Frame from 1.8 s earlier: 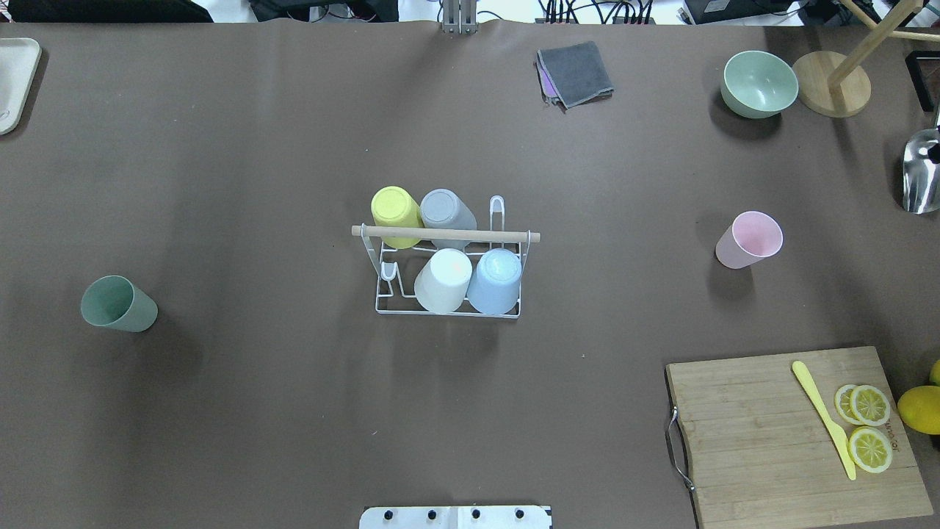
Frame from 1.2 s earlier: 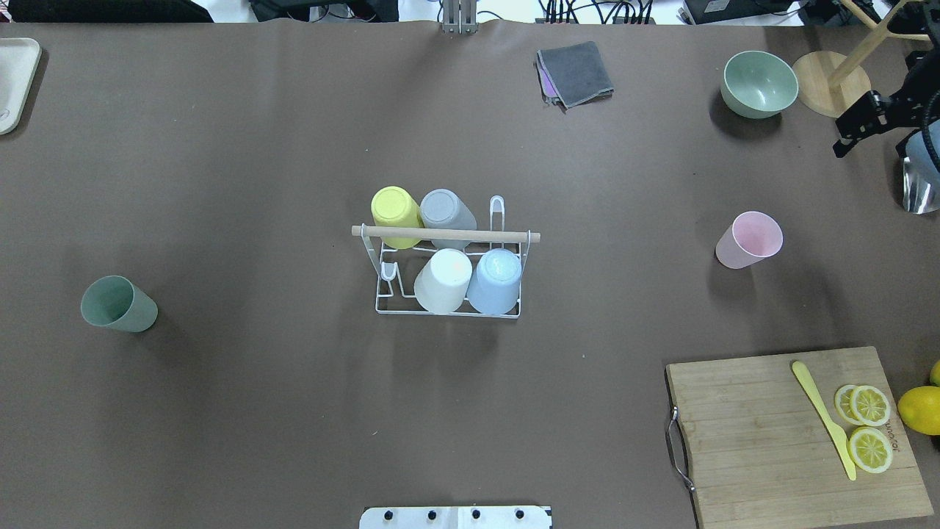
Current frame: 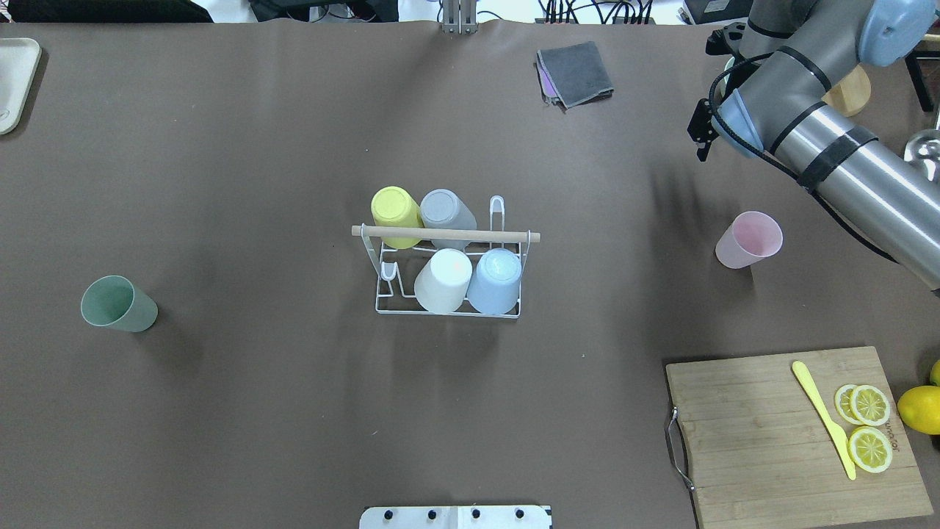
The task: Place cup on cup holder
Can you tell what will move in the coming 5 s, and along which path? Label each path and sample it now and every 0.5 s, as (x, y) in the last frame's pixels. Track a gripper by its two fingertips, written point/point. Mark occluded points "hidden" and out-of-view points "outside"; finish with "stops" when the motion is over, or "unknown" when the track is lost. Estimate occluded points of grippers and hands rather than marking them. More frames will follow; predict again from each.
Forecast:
green cup: (119, 304) (119, 304) (119, 304) (119, 304) (119, 304) (119, 304) (119, 304) (119, 305) (117, 306) (117, 310) (108, 289)
pink cup: (749, 240) (749, 240) (749, 240) (749, 240) (749, 240) (749, 240) (749, 240) (751, 233) (743, 206) (701, 156) (702, 124)
robot's left gripper: outside (18, 110)/(84, 103) (81, 178)/(142, 173) (101, 221)/(160, 219) (99, 246)/(157, 246) (85, 266)/(144, 268) (87, 277)/(145, 279) (89, 289)/(146, 291) (93, 305)/(149, 307) (108, 316)/(151, 316) (98, 304)/(141, 301)
robot's right gripper: (701, 161)/(752, 155) (707, 183)/(759, 179) (716, 201)/(767, 196) (710, 215)/(761, 212) (710, 228)/(760, 225) (713, 237)/(763, 233) (712, 248)/(759, 244) (716, 252)/(754, 249) (715, 220)/(748, 217) (671, 161)/(690, 158) (681, 125)/(676, 124)

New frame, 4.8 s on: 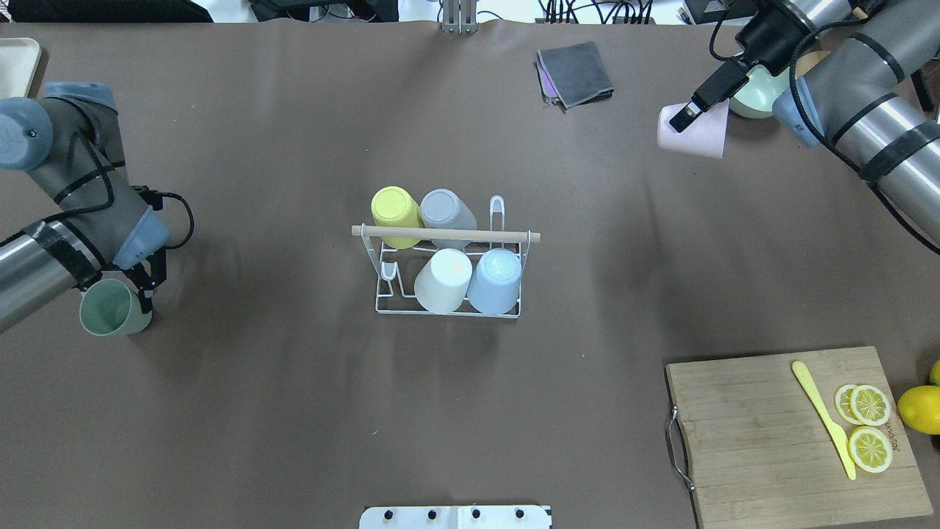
green cup: (115, 307) (89, 240) (47, 123) hidden hidden hidden hidden hidden (311, 68) (336, 138) (352, 188)
pink cup: (693, 128) (725, 115) (766, 100) (731, 106) (670, 117) (612, 131) (563, 146) (521, 157) (506, 166) (500, 178) (496, 198)
robot's left gripper: (104, 313)/(147, 312) (79, 249)/(123, 242) (39, 132)/(81, 119) (19, 28)/(59, 12) outside outside outside outside (286, 61)/(329, 55) (315, 137)/(360, 134) (330, 191)/(376, 191)
robot's right gripper: (672, 133)/(677, 132) (721, 118)/(692, 111) (779, 106)/(735, 84) (741, 131)/(705, 96) (676, 143)/(649, 102) (623, 147)/(597, 105) (571, 163)/(545, 122) (529, 175)/(504, 134) (513, 183)/(487, 143) (505, 195)/(479, 156) (502, 206)/(475, 167)

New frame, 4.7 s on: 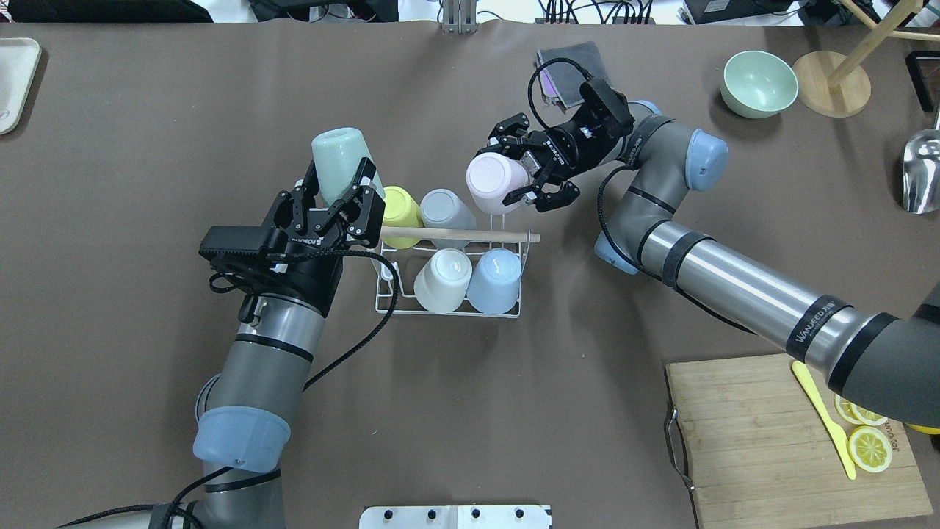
green cup: (347, 166) (356, 203) (364, 217) (371, 227) (378, 238) (379, 258) (387, 279) stops
pink cup: (498, 182) (495, 209) (499, 216) stops
robot's left gripper: (323, 162)/(368, 161) (334, 201)/(379, 200) (342, 210)/(387, 211) (356, 220)/(401, 221) (357, 227)/(402, 229) (337, 224)/(389, 224) (318, 211)/(381, 209) (251, 69)/(319, 70) outside (41, 7)/(106, 17) (27, 74)/(83, 85)
robot's right gripper: (504, 201)/(478, 162) (502, 207)/(475, 166) (531, 171)/(495, 117) (606, 66)/(564, 39) outside/(613, 14) (659, 60)/(665, 119) (697, 176)/(741, 212) (785, 240)/(839, 238) (860, 252)/(909, 236) outside outside

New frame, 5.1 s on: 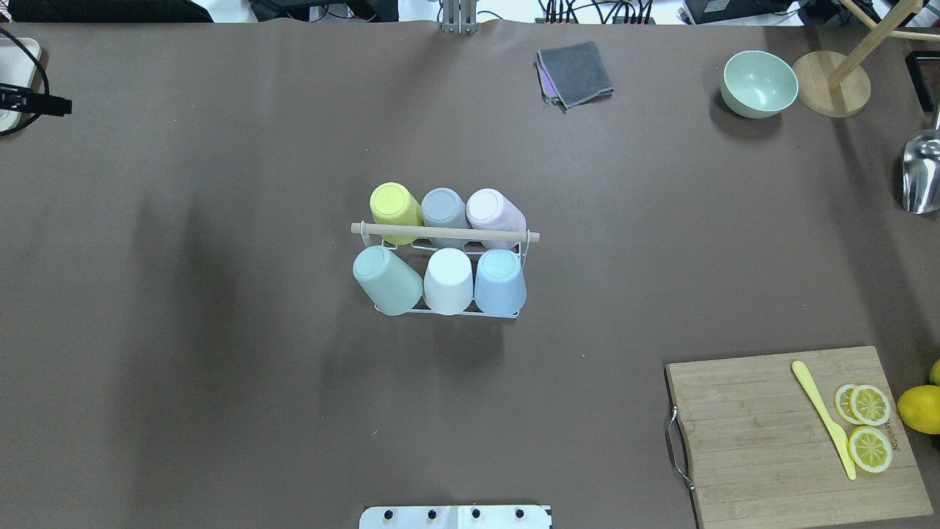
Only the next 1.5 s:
robot's left gripper: (13, 91)/(68, 104) outside outside outside

